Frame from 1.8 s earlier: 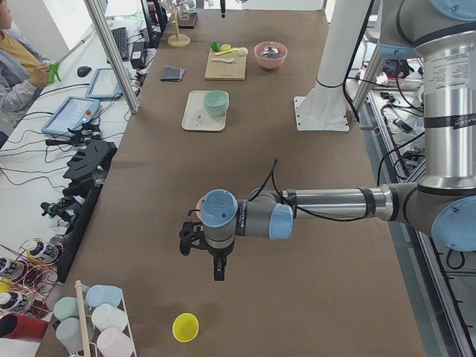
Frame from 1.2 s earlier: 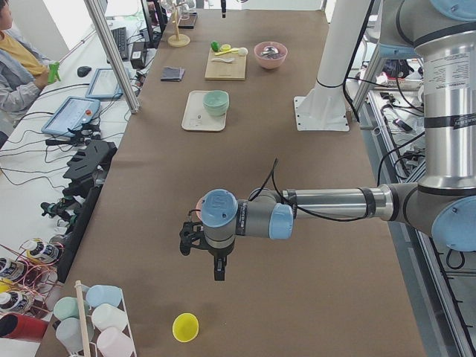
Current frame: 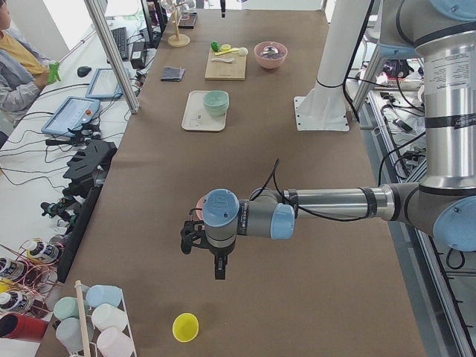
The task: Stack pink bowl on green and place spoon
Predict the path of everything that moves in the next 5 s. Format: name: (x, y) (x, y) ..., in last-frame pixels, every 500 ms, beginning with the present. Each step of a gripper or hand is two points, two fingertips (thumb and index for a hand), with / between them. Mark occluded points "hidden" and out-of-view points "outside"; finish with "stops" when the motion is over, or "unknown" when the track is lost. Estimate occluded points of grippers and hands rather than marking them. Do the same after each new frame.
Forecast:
small pink bowl: (213, 210) (213, 210) (213, 210) (213, 210) (213, 210) (213, 210) (213, 210) (213, 210) (213, 210) (213, 210) (201, 181)
person's hand: (48, 70)/(51, 73) (48, 70)/(51, 73) (37, 54)/(38, 54) (23, 36)/(23, 33) (16, 26)/(15, 21) stops
robot's left gripper: (221, 273)/(223, 245) (219, 271)/(222, 244) (218, 270)/(221, 243) (217, 270)/(220, 242) (217, 269)/(220, 242) (213, 265)/(218, 238) (213, 254)/(217, 228) (212, 234)/(215, 212) (207, 233)/(210, 213) (211, 231)/(213, 217) (206, 211)/(206, 210)
robot's right gripper: (224, 18)/(223, 12) (224, 18)/(223, 12) (224, 18)/(223, 12) (224, 18)/(223, 12) (224, 18)/(223, 12) (224, 18)/(223, 12) (223, 20)/(222, 14) (223, 24)/(222, 17) (223, 27)/(222, 20) stops

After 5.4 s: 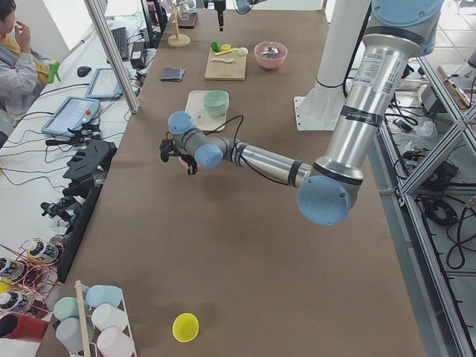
small pink bowl: (192, 156) (202, 106) (209, 87) (214, 89) (218, 90) (215, 90) (212, 89) (213, 93) (216, 98) hidden hidden
robot's left gripper: (196, 171)/(196, 170) (204, 108)/(204, 107) (213, 93)/(213, 92) (218, 96)/(218, 96) (222, 100)/(222, 100) (221, 100)/(220, 99) (215, 100)/(215, 99) (215, 103)/(215, 103) (210, 107)/(208, 94) (209, 110)/(208, 94) (212, 120)/(211, 103)
robot's right gripper: (222, 32)/(221, 25) (219, 47)/(220, 41) (220, 57)/(223, 50) (221, 60)/(224, 54) (221, 61)/(224, 55) (221, 62)/(223, 55) (221, 62)/(223, 55) (222, 63)/(224, 56) (223, 64)/(225, 58) (223, 63)/(224, 61) (218, 66)/(219, 65)

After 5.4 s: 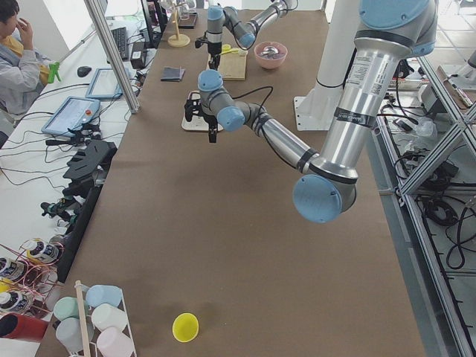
person's hand: (18, 25)/(19, 19) (21, 28)/(22, 23) (25, 32)/(26, 27) (28, 36)/(30, 31) (42, 48)/(45, 48) (52, 57)/(57, 62) (54, 60)/(59, 65) stops
robot's left gripper: (214, 142)/(216, 125) (213, 155)/(216, 137) (213, 155)/(216, 137) (213, 157)/(215, 139) (211, 170)/(215, 151) (209, 204)/(216, 184) (220, 242)/(228, 220) (228, 251)/(234, 227) (228, 252)/(234, 228) (231, 258)/(234, 233) (232, 262)/(233, 236)
robot's right gripper: (214, 78)/(215, 76) (212, 90)/(214, 88) (208, 93)/(211, 92) (206, 93)/(211, 88) (208, 64)/(212, 58) (214, 38)/(215, 32) (220, 17)/(221, 12) (226, 14)/(225, 8) stops

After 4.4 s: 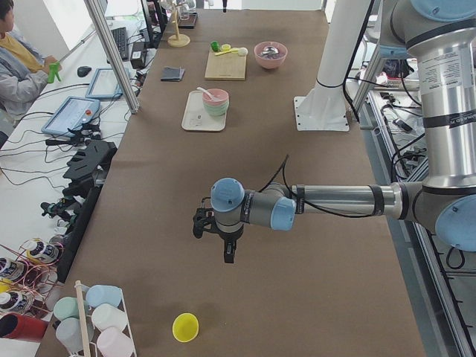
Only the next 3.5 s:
person's hand: (54, 60)/(59, 65) (54, 61)/(59, 65) (54, 61)/(59, 65) (52, 61)/(57, 64) (48, 61)/(53, 62) (45, 60)/(49, 60) (49, 62)/(53, 64) (53, 65)/(58, 69)

